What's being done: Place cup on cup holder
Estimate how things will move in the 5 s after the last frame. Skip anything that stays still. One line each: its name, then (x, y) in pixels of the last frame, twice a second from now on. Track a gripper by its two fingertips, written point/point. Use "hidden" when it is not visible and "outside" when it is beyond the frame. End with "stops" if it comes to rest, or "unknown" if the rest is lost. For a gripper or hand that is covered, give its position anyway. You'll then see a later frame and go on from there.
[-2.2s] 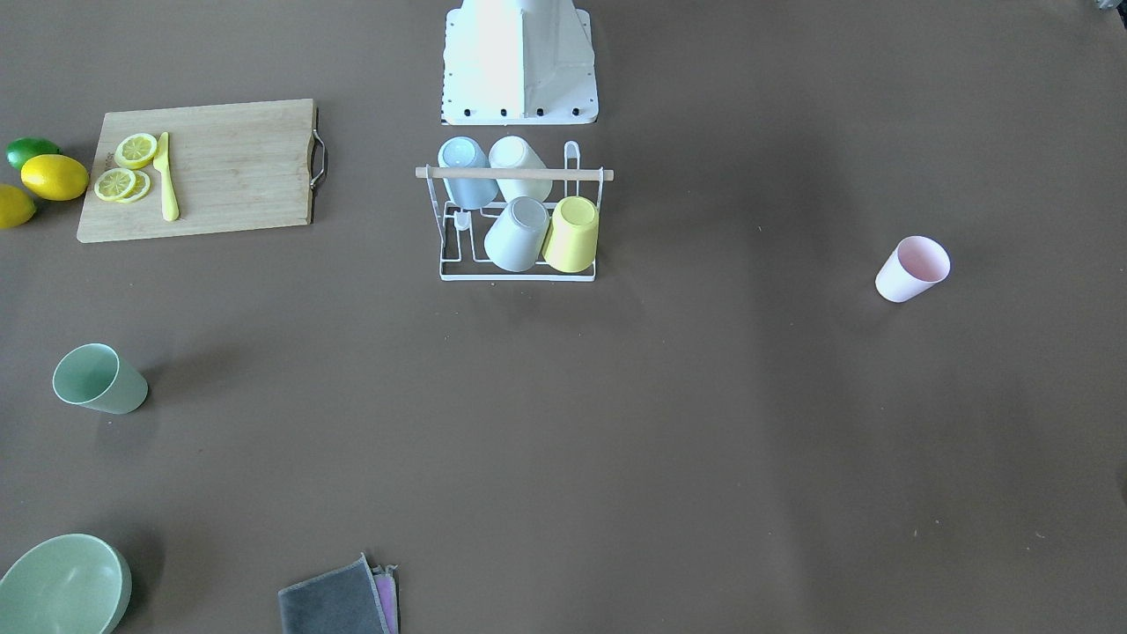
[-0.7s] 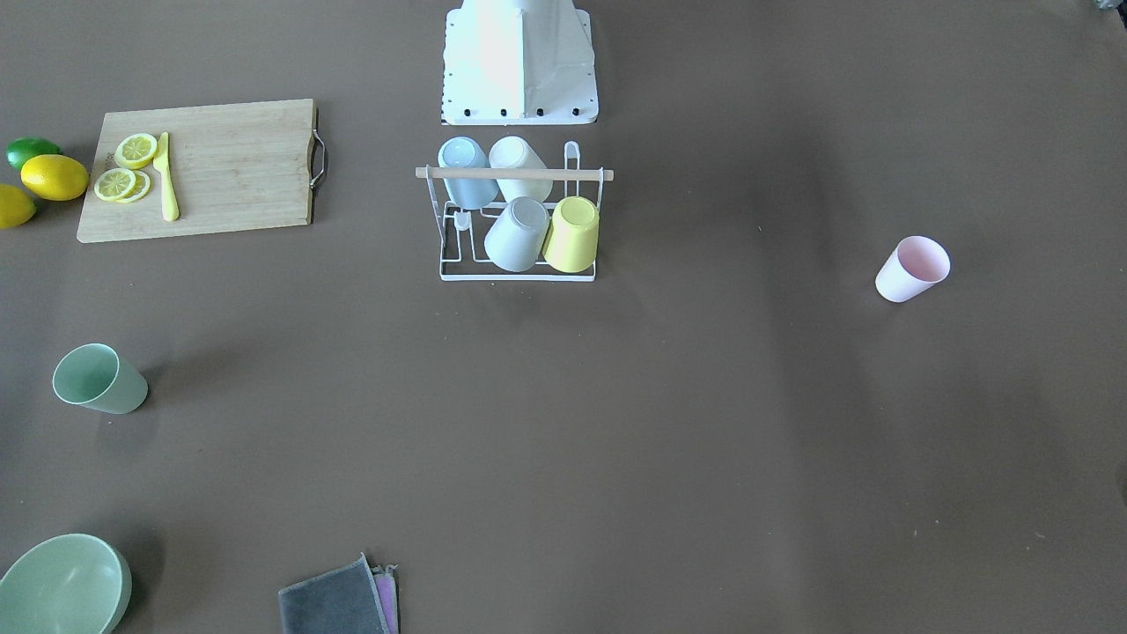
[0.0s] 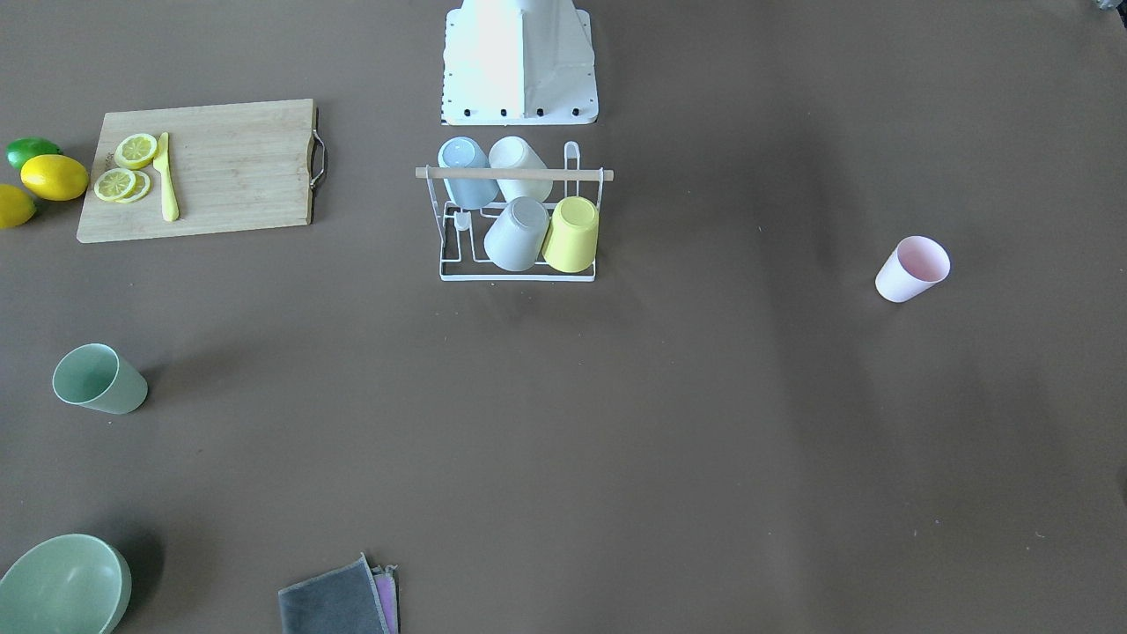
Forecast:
robot's left gripper: outside outside outside outside (1112, 288)/(1029, 275) (1007, 301)/(933, 282) (953, 321)/(887, 300) (940, 317)/(879, 301) (935, 309)/(876, 295) (933, 298)/(874, 285) (931, 292)/(875, 278)
robot's right gripper: outside outside (108, 389)/(18, 434) (139, 372)/(73, 427) (138, 361)/(90, 423) (152, 363)/(114, 426) (150, 366)/(117, 430) (147, 362)/(118, 426) (134, 353)/(106, 416) (126, 351)/(99, 414) (126, 347)/(100, 409)

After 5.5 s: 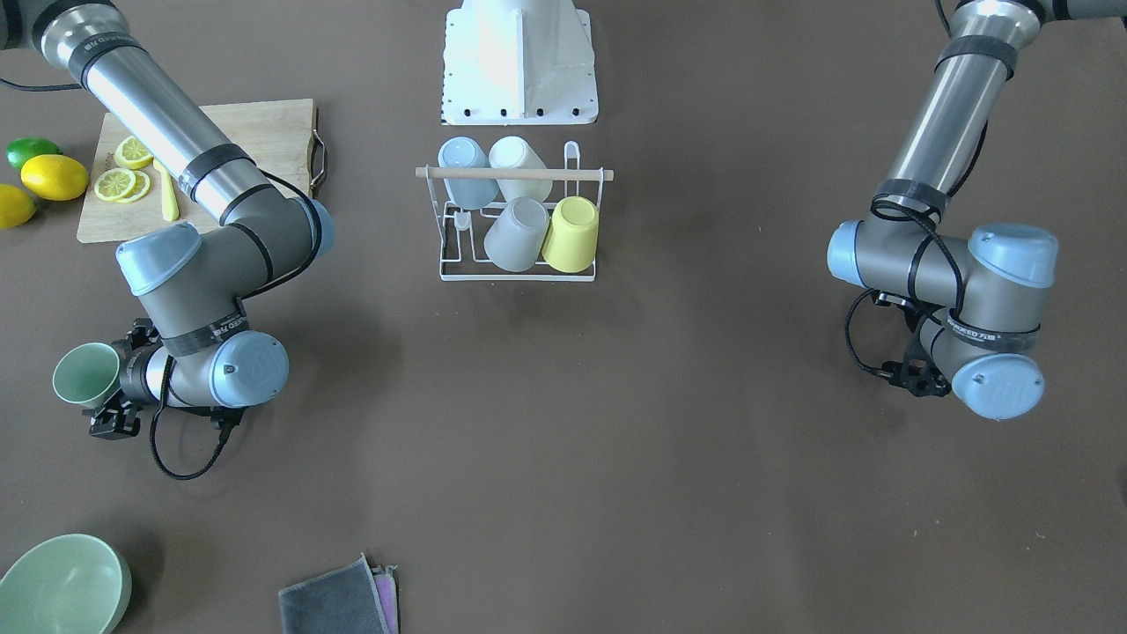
green cup: (99, 379) (91, 369) (87, 365) (83, 363) (68, 360) (52, 359) (47, 354) (59, 343) (96, 324) (124, 305) (164, 289)
pink cup: hidden hidden hidden (907, 191) (854, 213) (798, 217) (759, 171) (707, 134) (637, 111) (581, 101) (566, 111)
robot's left gripper: (925, 284)/(884, 274) (929, 267)/(888, 256) (932, 247)/(887, 230) (924, 223)/(875, 197) (868, 248)/(818, 212) (802, 262)/(753, 216) (771, 221)/(728, 167) (669, 154)/(640, 98) (600, 116)/(580, 67) (576, 117)/(555, 75) (557, 131)/(535, 91)
robot's right gripper: (119, 347)/(94, 410) (109, 341)/(84, 401) (106, 340)/(82, 399) (99, 338)/(75, 395) (87, 336)/(64, 390) (67, 342)/(46, 390) (30, 341)/(4, 391) (49, 316)/(15, 367) (106, 301)/(67, 354) (172, 299)/(123, 350) (198, 281)/(134, 331)

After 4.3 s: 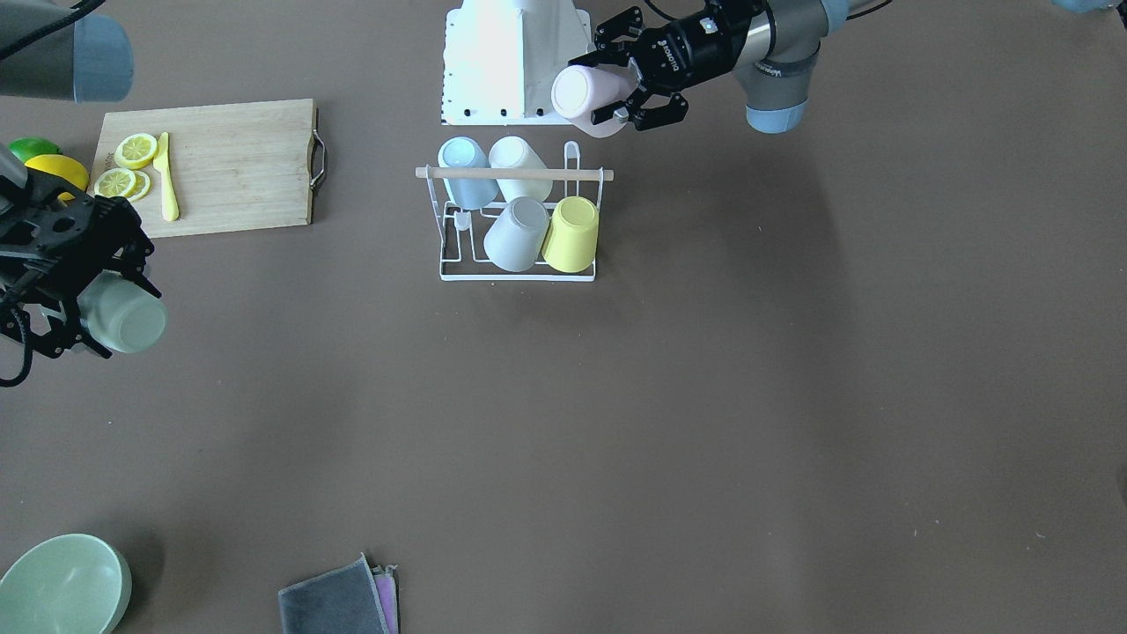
green cup: (120, 312) (139, 294) (203, 281) (268, 268) (332, 252) (397, 235) (449, 219) (459, 210) stops
pink cup: (593, 97) (565, 107) (566, 118) (567, 129) (569, 142) (571, 155) (573, 166) stops
robot's left gripper: (588, 116)/(567, 72) (558, 123)/(538, 83) (560, 137)/(538, 97) (564, 143)/(542, 105) (563, 150)/(541, 112) (566, 154)/(543, 117) (591, 157)/(555, 109) (593, 151)/(556, 103) (601, 164)/(559, 117) (658, 243)/(615, 191) (730, 306)/(681, 259)
robot's right gripper: (155, 299)/(110, 351) (189, 289)/(130, 339) (234, 269)/(170, 319) (314, 270)/(258, 318) (413, 251)/(364, 296) (468, 240)/(421, 278) (492, 225)/(448, 259) (501, 216)/(458, 249) (502, 213)/(460, 246) (503, 210)/(461, 243) (507, 199)/(452, 242)

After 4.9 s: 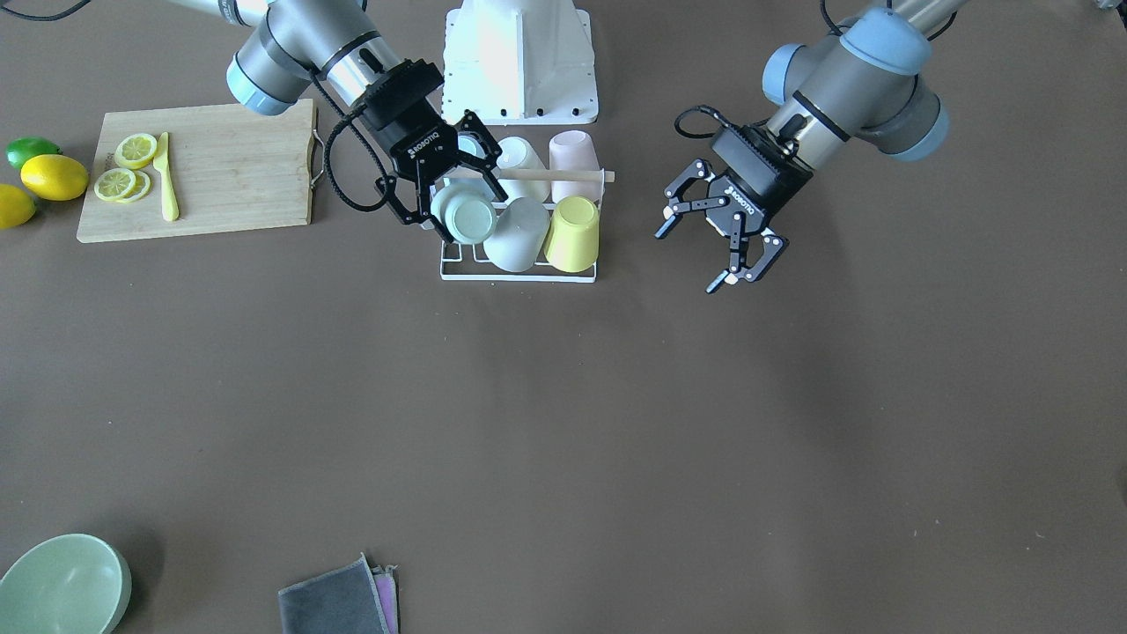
robot's left gripper: (708, 292)/(662, 243) (791, 323)/(735, 283) (899, 315)/(832, 289) (1092, 274)/(1016, 276) outside/(1125, 251) outside outside outside stops
robot's right gripper: (506, 203)/(455, 243) (508, 197)/(454, 240) (506, 180)/(450, 223) (425, 203)/(359, 248) (255, 238)/(180, 269) (21, 273)/outside outside outside outside stops

